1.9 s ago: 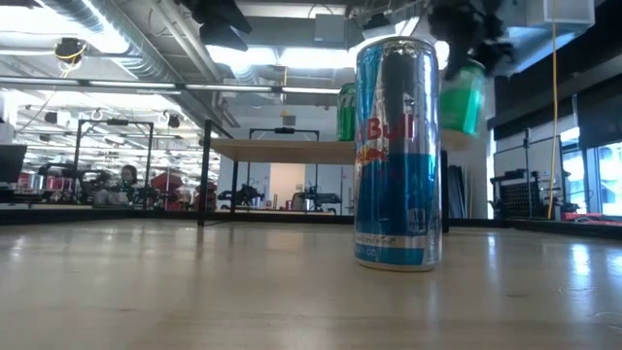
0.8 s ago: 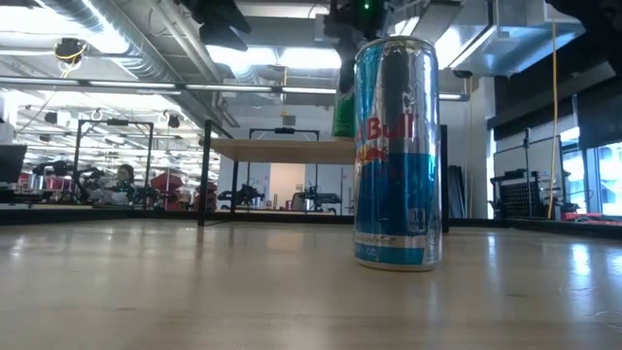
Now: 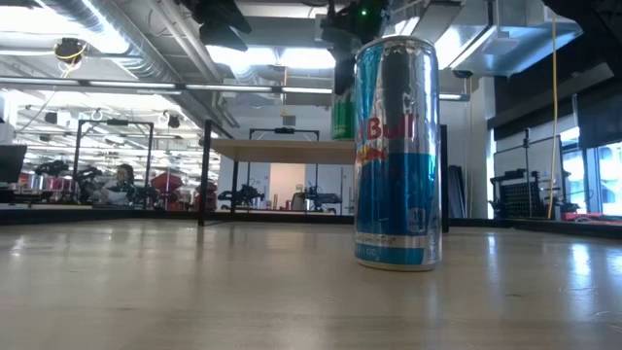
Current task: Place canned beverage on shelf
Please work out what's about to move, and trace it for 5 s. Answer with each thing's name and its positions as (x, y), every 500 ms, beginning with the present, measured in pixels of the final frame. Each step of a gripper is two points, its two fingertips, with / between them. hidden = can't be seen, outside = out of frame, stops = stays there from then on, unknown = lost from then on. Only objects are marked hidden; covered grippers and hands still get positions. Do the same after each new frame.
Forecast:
blue and silver Red Bull can: (398, 155) (398, 155) (398, 155) (398, 155) (398, 155) (398, 155) (398, 155) (404, 155) (378, 98) (336, 57) (297, 66)
robot's left gripper: (247, 49)/(251, 32) (248, 49)/(251, 32) (249, 47)/(252, 29) (263, 16)/outside outside outside (383, 76)/(395, 19) (395, 118)/(411, 74) (406, 120)/(426, 89) (329, 20)/outside (296, 56)/(307, 43)
robot's right gripper: (339, 95)/(358, 97) (343, 97)/(360, 96) (342, 67)/(358, 71) outside outside outside outside outside outside outside (458, 15)/(462, 46)

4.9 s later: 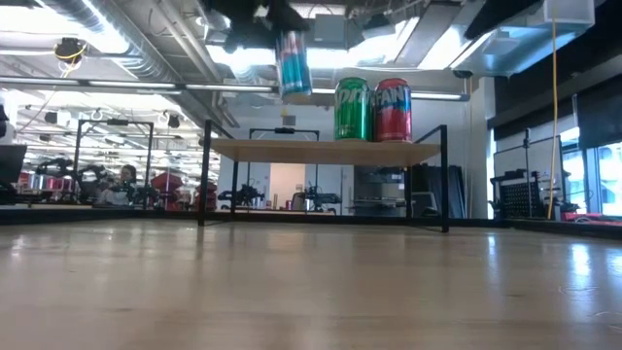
blue and silver Red Bull can: (293, 58) (317, 95) (320, 102) (322, 109) (322, 115) stops
robot's left gripper: (294, 45)/(305, 31) (315, 81)/(325, 69) (314, 74)/(325, 64) (328, 99)/(338, 93) (324, 108)/(337, 100) (313, 78)/(329, 69) outside outside outside outside outside
robot's right gripper: (465, 1)/(467, 38) (444, 44)/(453, 64) (441, 51)/(449, 68) (432, 68)/(444, 81) (433, 67)/(445, 81) (433, 67)/(445, 81) (417, 42)/(428, 69) outside/(409, 42) outside/(400, 46) (398, 3)/(400, 49) (397, 5)/(399, 49)

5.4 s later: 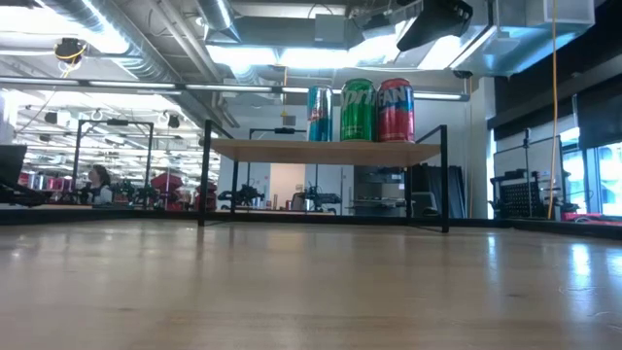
blue and silver Red Bull can: hidden hidden hidden hidden hidden hidden hidden (252, 1) (285, 1) (306, 4) (310, 23)
robot's left gripper: outside outside outside outside outside outside outside outside outside outside (308, 5)/outside
robot's right gripper: (397, 5)/(399, 49) (397, 5)/(399, 49) (398, 6)/(400, 49) (395, 5)/(400, 49) (394, 4)/(400, 49) (394, 4)/(400, 49) outside/(394, 43) outside outside outside (345, 18)/(345, 18)

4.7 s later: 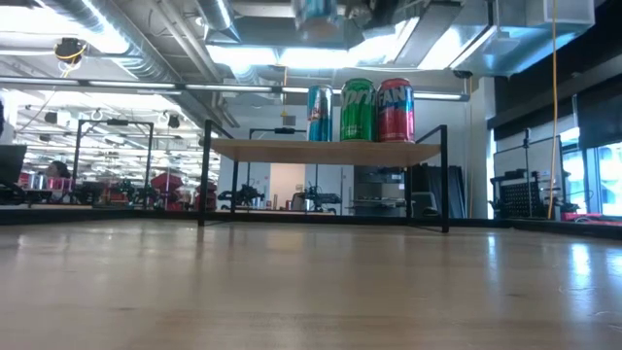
blue and silver Red Bull can: (315, 6) (307, 35) (316, 102) (319, 104) stops
white Celsius can: hidden hidden hidden hidden hidden hidden hidden hidden hidden (535, 102) (398, 130)
robot's left gripper: outside (306, 24)/(311, 10) (318, 91)/(324, 85) (322, 97)/(331, 90) (322, 89)/(332, 80) (316, 50)/(325, 39) (313, 33)/(320, 17) (320, 21)/(324, 2) (320, 9)/outside outside (166, 2)/outside
robot's right gripper: outside (371, 26)/(371, 26) (416, 70)/(416, 70) (424, 78)/(424, 78) (424, 76)/(425, 78) (450, 39)/(456, 58) outside outside outside (597, 75)/(567, 98) (388, 98)/(384, 111)

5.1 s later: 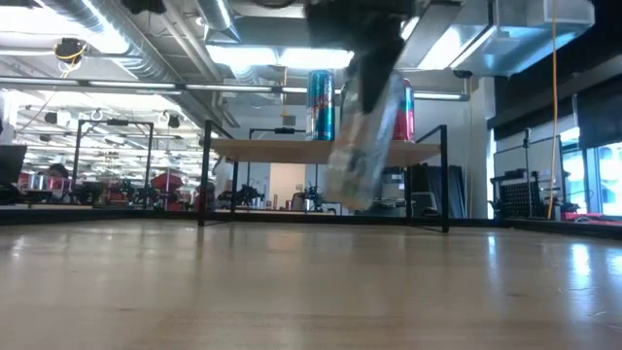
white Celsius can: (363, 137) (350, 152) (342, 163) (339, 166) (339, 166) (339, 166) (340, 166) (324, 119) (295, 41) (283, 85) (281, 104)
robot's left gripper: (162, 11)/outside (158, 27)/outside (166, 26)/outside (188, 27)/outside (306, 64)/(304, 25) (345, 106)/(351, 76) (342, 132)/(351, 109) (341, 120)/(351, 103) (299, 20)/(312, 4) (277, 67)/(289, 59) (280, 89)/(293, 80)
robot's right gripper: (368, 109)/(366, 120) (352, 130)/(345, 139) (339, 129)/(331, 145) (371, 35)/(362, 70) outside/(426, 6) (530, 5)/(501, 45) (521, 5)/(494, 44) (516, 9)/(489, 44) (505, 17)/(478, 40) (466, 48)/(460, 62) (459, 51)/(457, 63)

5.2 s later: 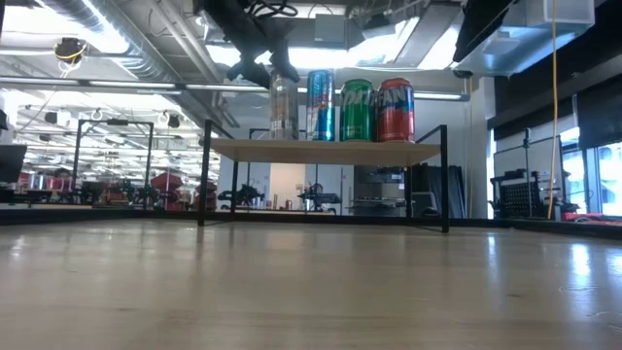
white Celsius can: hidden hidden hidden hidden hidden hidden hidden hidden hidden (603, 224) (594, 179)
robot's left gripper: (281, 89)/(295, 80) (280, 83)/(300, 69) (301, 8)/outside outside outside outside outside outside outside outside outside
robot's right gripper: (456, 49)/(455, 62) (457, 48)/(455, 62) outside/(514, 31) outside outside outside outside outside outside outside outside

